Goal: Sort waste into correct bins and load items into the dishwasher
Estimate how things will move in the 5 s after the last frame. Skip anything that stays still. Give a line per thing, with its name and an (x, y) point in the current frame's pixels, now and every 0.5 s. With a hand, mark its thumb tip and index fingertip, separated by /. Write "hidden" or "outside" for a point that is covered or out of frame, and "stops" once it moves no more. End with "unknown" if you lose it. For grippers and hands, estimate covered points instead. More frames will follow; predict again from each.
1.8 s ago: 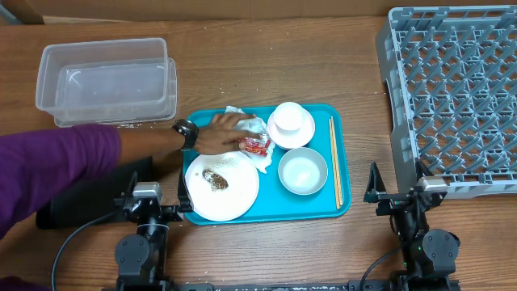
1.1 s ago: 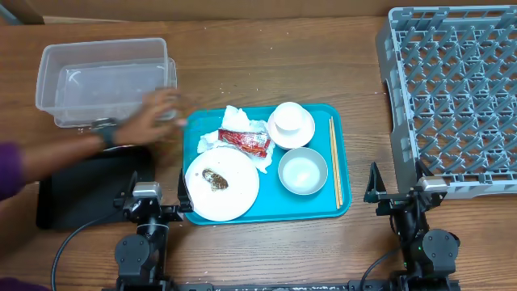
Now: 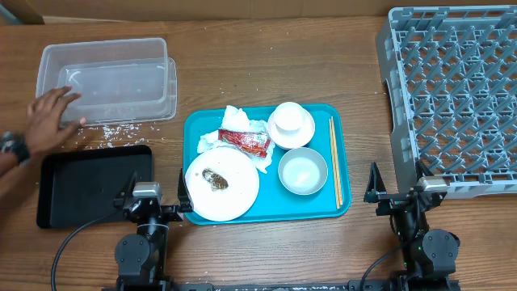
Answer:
human hand: (83, 121)/(79, 95) (88, 95)/(86, 77) (68, 281)/(58, 264) outside outside outside outside outside outside outside outside

